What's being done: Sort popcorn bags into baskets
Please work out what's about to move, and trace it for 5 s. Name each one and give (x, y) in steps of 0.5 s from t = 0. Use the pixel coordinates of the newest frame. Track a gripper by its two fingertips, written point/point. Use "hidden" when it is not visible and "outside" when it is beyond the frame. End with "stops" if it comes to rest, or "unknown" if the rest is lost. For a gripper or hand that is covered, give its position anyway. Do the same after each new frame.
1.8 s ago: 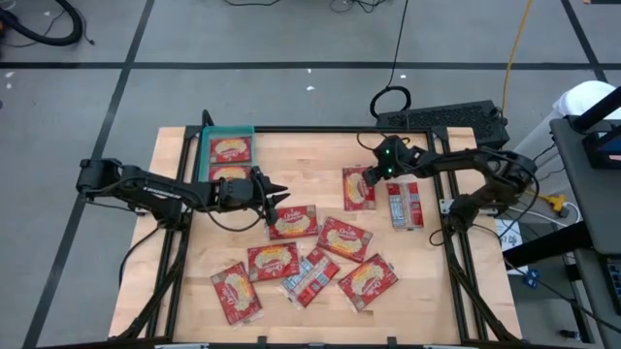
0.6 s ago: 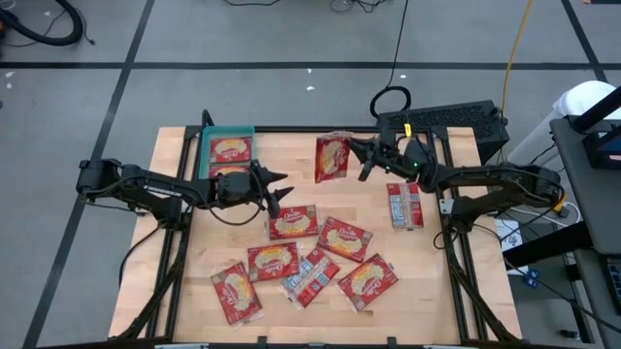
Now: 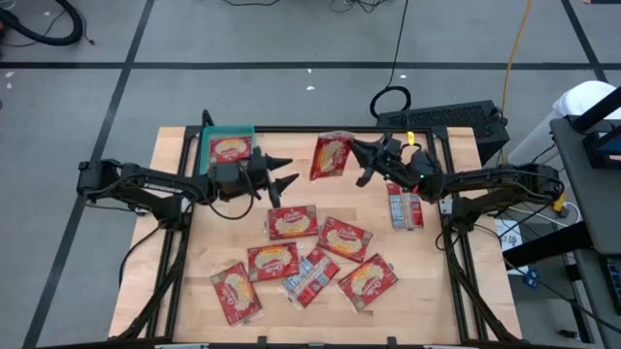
red popcorn bag: (330, 156) (327, 148) (315, 145) (296, 137) (255, 122) (228, 132) (231, 140) (233, 145) stops
robot's left gripper: (293, 159)/(299, 174) (298, 158)/(305, 178) (301, 149)/(305, 158) (290, 149)/(290, 150) (238, 130)/(238, 130) (212, 142)/(213, 142) (220, 155)/(220, 155) (223, 150)/(224, 151) (213, 132)/(222, 138) (216, 130)/(227, 139) (228, 156)/(230, 158)
robot's right gripper: (349, 139)/(349, 139) (348, 134)/(348, 134) (334, 127)/(334, 126) (326, 132)/(328, 129) (313, 152)/(318, 144) (310, 173)/(313, 164) stops

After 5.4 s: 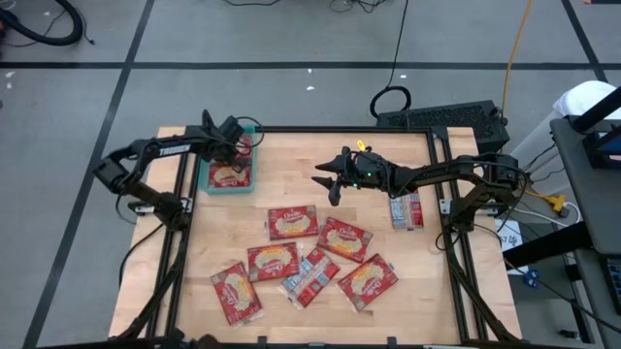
red popcorn bag: (292, 222) (292, 222) (292, 222) (292, 222) (291, 222) (292, 218) (302, 199) (303, 191) (298, 176) (294, 169) (295, 169)
robot's left gripper: (225, 154)/(228, 155) (229, 150)/(231, 151) (268, 160)/(270, 162) (283, 178)/(285, 182) (282, 180)/(284, 183) (287, 186)/(290, 194) (291, 179)/(296, 194) (304, 187)/(305, 189) (292, 170)/(293, 171) (284, 160)/(284, 161) (287, 162)/(287, 163)
robot's right gripper: (312, 177)/(315, 168) (311, 181)/(314, 172) (319, 202)/(324, 195) (311, 214)/(318, 206) (310, 213)/(311, 211) (305, 200)/(305, 200) (305, 181)/(305, 181) (304, 179)/(304, 178) (315, 179)/(318, 169) (316, 181)/(319, 169) (308, 188)/(308, 180)

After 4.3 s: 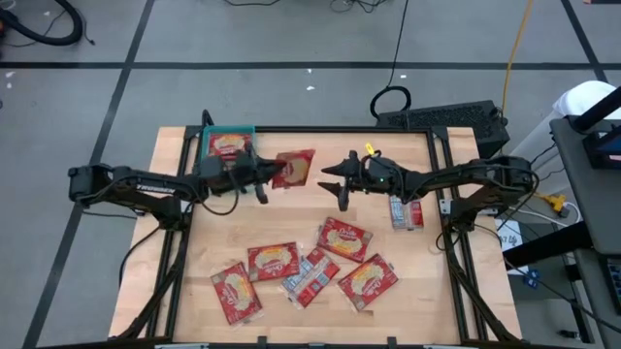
red popcorn bag: (293, 169) (295, 169) (296, 169) (296, 174) (294, 181) (294, 183) (296, 181) (284, 178) (253, 172) (228, 167) (229, 170)
robot's left gripper: (285, 161)/(286, 162) (287, 163)/(287, 164) (284, 159)/(285, 161) (279, 153)/(282, 164) (281, 158)/(284, 165) (268, 165)/(269, 169) (280, 163)/(285, 178) (277, 172)/(277, 174) (227, 159)/(228, 160) (217, 162)/(218, 162) (222, 173)/(225, 174)
robot's right gripper: (318, 183)/(321, 171) (311, 188)/(312, 176) (307, 176)/(307, 175) (318, 192)/(318, 192) (315, 191)/(315, 191) (316, 192)/(316, 192) (315, 187)/(315, 187) (314, 185)/(314, 183) (314, 180)/(315, 170) stops

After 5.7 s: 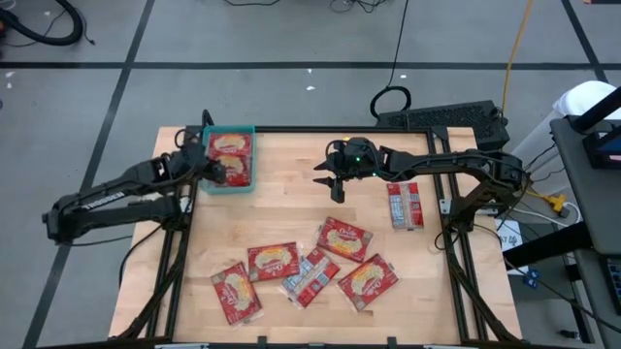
red popcorn bag: (344, 239) (344, 239) (344, 239) (344, 239) (344, 239) (344, 239) (344, 239) (342, 235) (333, 221) (322, 202) (310, 184)
robot's left gripper: (210, 157)/(220, 160) (218, 148)/(230, 154) (226, 166)/(230, 167) (229, 176)/(232, 177) (243, 161)/(246, 163) (274, 169)/(276, 172) (288, 173)/(289, 176) (288, 174)/(290, 177) (290, 180)/(292, 186) (299, 183)/(305, 196) (310, 186)/(313, 193)
robot's right gripper: (313, 179)/(315, 169) (313, 179)/(314, 169) (313, 178)/(314, 169) (312, 184)/(313, 174) (317, 194)/(319, 186) (329, 221)/(332, 211) (329, 228)/(332, 215) (328, 223)/(328, 223) (320, 191)/(320, 191) (317, 155)/(317, 155) (311, 155)/(311, 155)

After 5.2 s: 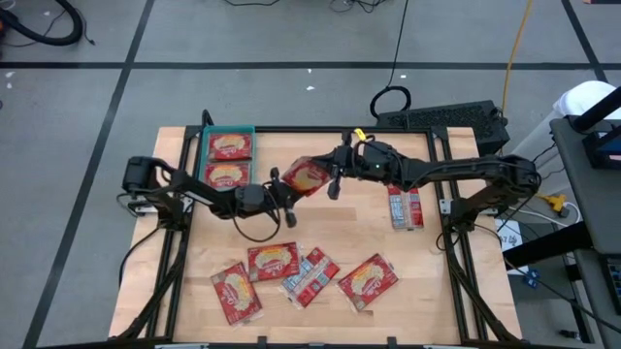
red popcorn bag: (306, 176) (295, 186) (286, 194) (288, 197) (295, 187) (303, 172) (305, 166) (302, 167) (296, 167) (263, 149) (231, 134)
robot's left gripper: (309, 189)/(310, 190) (279, 191)/(279, 191) (273, 201)/(273, 202) (271, 202)/(272, 203) (270, 185)/(273, 194) (269, 178)/(273, 188) (274, 167)/(280, 182) (279, 157)/(284, 174) (280, 164)/(280, 164) (251, 147)/(251, 147) (216, 129)/(216, 129)
robot's right gripper: (311, 159)/(311, 159) (320, 180)/(323, 168) (300, 189)/(303, 172) (296, 197)/(296, 188) (303, 187)/(303, 186) (320, 170)/(321, 170) (326, 164)/(326, 163) (320, 170)/(320, 169) (319, 169)/(319, 167) (319, 179)/(321, 171) (320, 183)/(322, 174)

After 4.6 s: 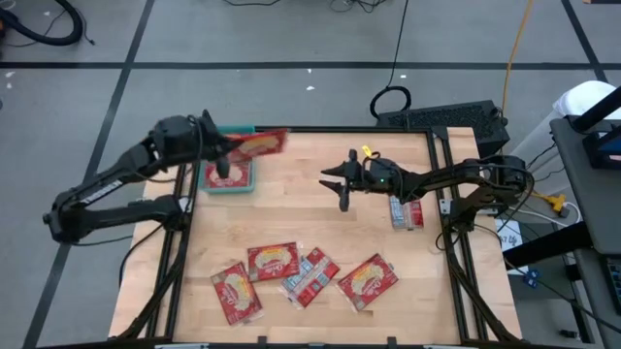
red popcorn bag: (255, 144) (225, 131) (228, 138) (230, 145) (228, 149) (228, 148) (229, 146) stops
robot's left gripper: (242, 141)/(242, 141) (213, 129)/(214, 129) (220, 136)/(221, 136) (221, 135)/(225, 136) (215, 123)/(224, 127) (218, 139)/(227, 144) (222, 154)/(224, 155) (225, 143)/(226, 144) (245, 141)/(246, 142) (280, 183)/(280, 183) (289, 208)/(289, 209)
robot's right gripper: (319, 180)/(321, 172) (320, 182)/(322, 174) (319, 186)/(321, 178) (319, 186)/(321, 178) (319, 186)/(321, 177) (320, 186)/(321, 178) (319, 186)/(321, 178) (320, 186)/(321, 177) (321, 197)/(322, 189) (334, 238)/(335, 231) (372, 228)/(374, 220)

